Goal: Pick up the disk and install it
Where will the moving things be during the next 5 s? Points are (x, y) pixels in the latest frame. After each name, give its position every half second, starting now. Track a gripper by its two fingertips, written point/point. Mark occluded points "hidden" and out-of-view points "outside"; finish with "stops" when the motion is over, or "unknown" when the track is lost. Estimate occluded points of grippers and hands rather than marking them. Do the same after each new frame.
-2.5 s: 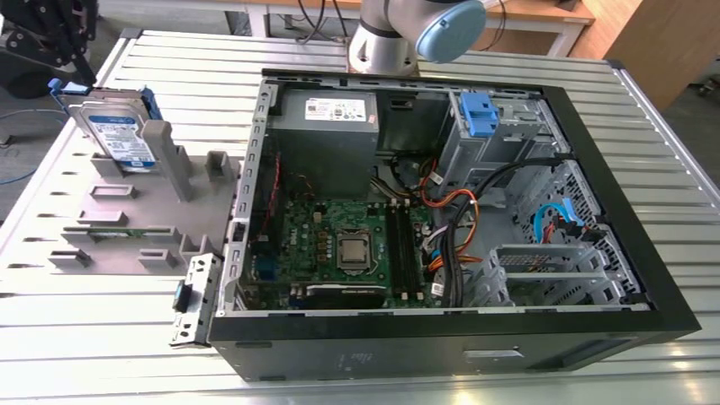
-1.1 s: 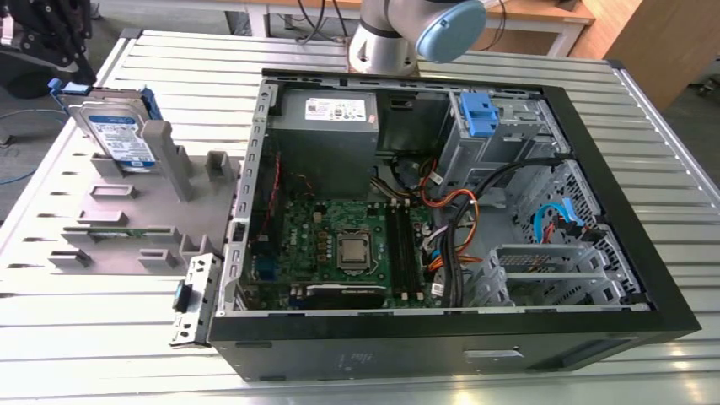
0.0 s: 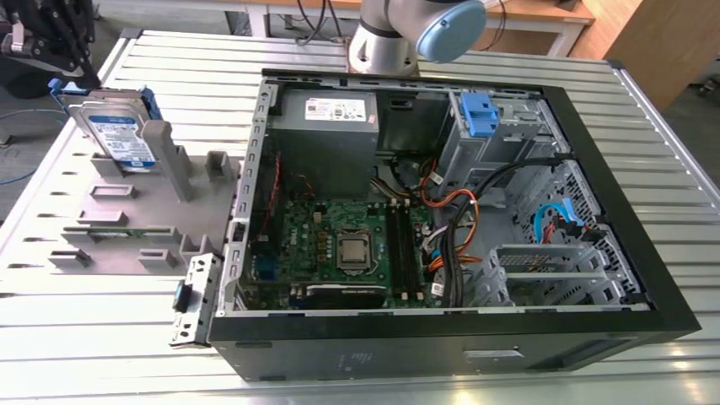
black two-finger gripper: (92, 89)/(97, 84) (96, 91)/(101, 87) (99, 92)/(103, 88) (100, 92)/(104, 88) (100, 92)/(105, 88) (100, 92)/(105, 88) (97, 95)/(105, 84) (92, 100)/(106, 79) (90, 103)/(107, 75) (88, 106)/(109, 72) (90, 110)/(112, 76)

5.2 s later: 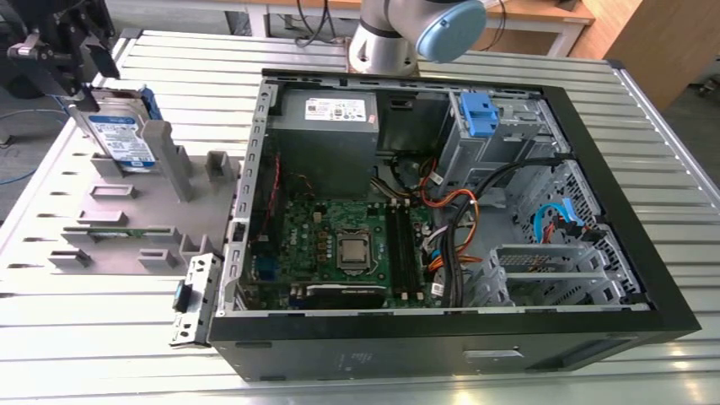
black two-finger gripper: (91, 111)/(112, 78) (95, 116)/(115, 82) (97, 118)/(116, 84) (97, 118)/(116, 84) (97, 119)/(116, 85) (98, 122)/(118, 89) (100, 126)/(120, 92) stops

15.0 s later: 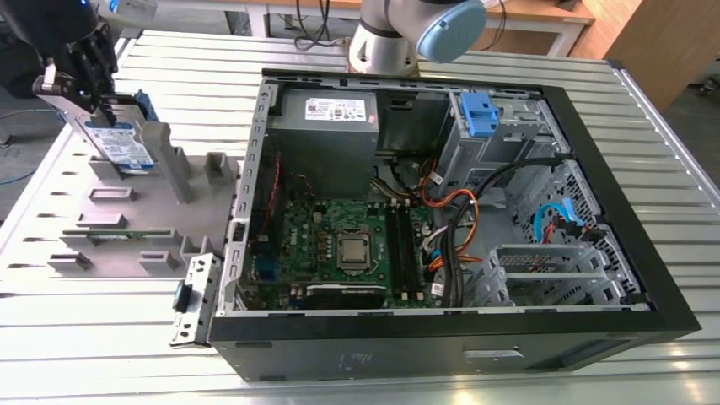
hard disk in blue caddy: (114, 134) (112, 132) (111, 130) (110, 128) (110, 128) (110, 127) (110, 125) (109, 124) stops
black two-finger gripper: (108, 126)/(115, 108) (107, 124)/(113, 106) (105, 122)/(112, 104) (105, 120)/(111, 102) (105, 120)/(111, 102) (104, 119)/(111, 101) (103, 117)/(110, 99) (101, 116)/(108, 98) (101, 114)/(107, 96) stops

